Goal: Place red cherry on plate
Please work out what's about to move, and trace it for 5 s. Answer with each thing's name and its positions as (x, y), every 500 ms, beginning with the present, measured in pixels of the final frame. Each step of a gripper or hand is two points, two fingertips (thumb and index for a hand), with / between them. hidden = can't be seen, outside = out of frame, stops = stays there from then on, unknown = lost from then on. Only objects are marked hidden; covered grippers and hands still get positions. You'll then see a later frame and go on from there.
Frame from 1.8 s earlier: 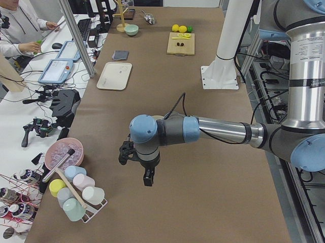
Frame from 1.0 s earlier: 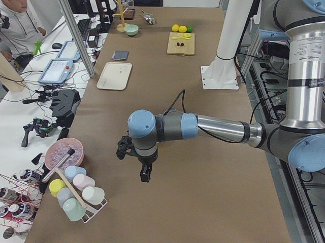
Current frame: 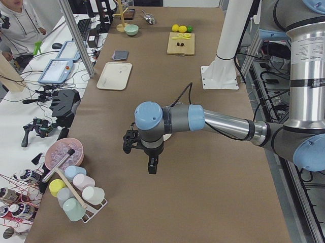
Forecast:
robot's left gripper: (154, 171)/(157, 153) (152, 158)/(156, 141) (148, 144)/(152, 128) (145, 145)/(150, 130) (145, 147)/(150, 132) (149, 145)/(153, 131) (150, 145)/(153, 132) (151, 148)/(154, 135) (153, 145)/(156, 133) (154, 143)/(156, 135) (156, 140)/(156, 139)

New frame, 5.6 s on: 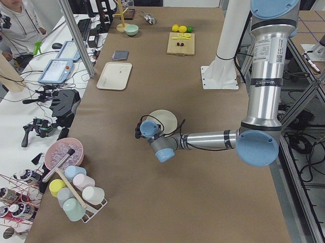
cream round plate: (162, 123) (158, 108) (155, 93) (156, 81) (157, 76) (160, 75) (162, 77) stops
robot's left gripper: (158, 138)/(159, 137) (156, 121)/(156, 121) (154, 109)/(154, 108) (155, 93)/(155, 93) (157, 86)/(157, 86) (161, 86)/(161, 86) (162, 87)/(162, 86) (162, 88)/(162, 87) (161, 88)/(162, 81) (156, 86)/(156, 76) (147, 94)/(148, 82)

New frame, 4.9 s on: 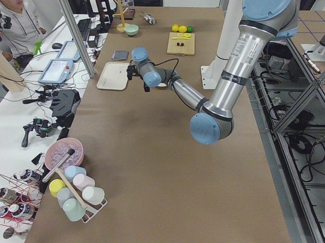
robot's left gripper: (149, 91)/(149, 79) (144, 102)/(145, 89) (143, 117)/(143, 104) (143, 124)/(142, 110) stops
robot's right gripper: outside (169, 1)/outside (163, 9)/(163, 4) (162, 22)/(162, 17) (168, 30)/(167, 24) (172, 36)/(171, 30) (174, 43)/(173, 38) (175, 46)/(174, 41) (176, 47)/(175, 42) stops

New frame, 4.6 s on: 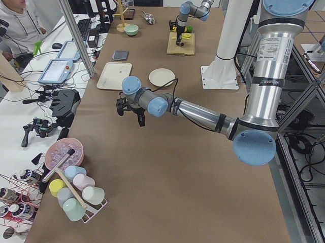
dark red cherry: (178, 44) (179, 42) (177, 39) (173, 31) (171, 35) (170, 44) (170, 55) (168, 64) (165, 70) (163, 75) (162, 76)
dark red cherry: (182, 45) (183, 43) (182, 40) (178, 33) (176, 36) (175, 46) (175, 56) (173, 65) (170, 72) (168, 77) (167, 77)
hand on the left: (11, 55)/(12, 58) (11, 55)/(12, 58) (11, 55)/(12, 58) (11, 55)/(12, 58) (16, 50)/(17, 54) (23, 44)/(25, 47) (47, 44)/(50, 48) (59, 46)/(63, 49) (56, 45)/(60, 49) (54, 48)/(58, 52) (54, 58)/(59, 63)
hand on the right: (44, 31)/(44, 35) (44, 31)/(44, 35) (44, 31)/(44, 35) (44, 31)/(44, 35) (45, 31)/(45, 35) (45, 30)/(46, 35) (50, 30)/(52, 33) (53, 29)/(55, 32) stops
robot's right gripper: (176, 45)/(176, 44) (177, 45)/(177, 44) (176, 40)/(176, 39) (171, 32)/(171, 31) (168, 33)/(168, 32) (168, 44)/(167, 43) (168, 56)/(168, 55) (166, 66)/(166, 64) (162, 74)/(162, 72) (160, 77)/(160, 75) (159, 78)/(159, 76)

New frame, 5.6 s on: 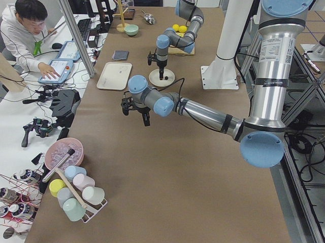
hand on the left: (54, 70)/(60, 76) (46, 69)/(52, 74) stops
robot's left gripper: (148, 124)/(146, 111) (148, 125)/(147, 112) (151, 130)/(150, 116) (155, 138)/(156, 124) (157, 142)/(158, 127) (157, 153)/(159, 137) (155, 166)/(156, 149) (149, 175)/(150, 157) (148, 182)/(149, 163) (150, 185)/(151, 166) (152, 190)/(152, 171)
robot's right gripper: (160, 79)/(160, 72) (164, 67)/(164, 59) (161, 51)/(161, 44) (156, 39)/(155, 32) (157, 31)/(156, 24) (157, 24)/(155, 17) (153, 14)/(152, 9) (152, 9)/(150, 5) (154, 6)/(152, 2) stops

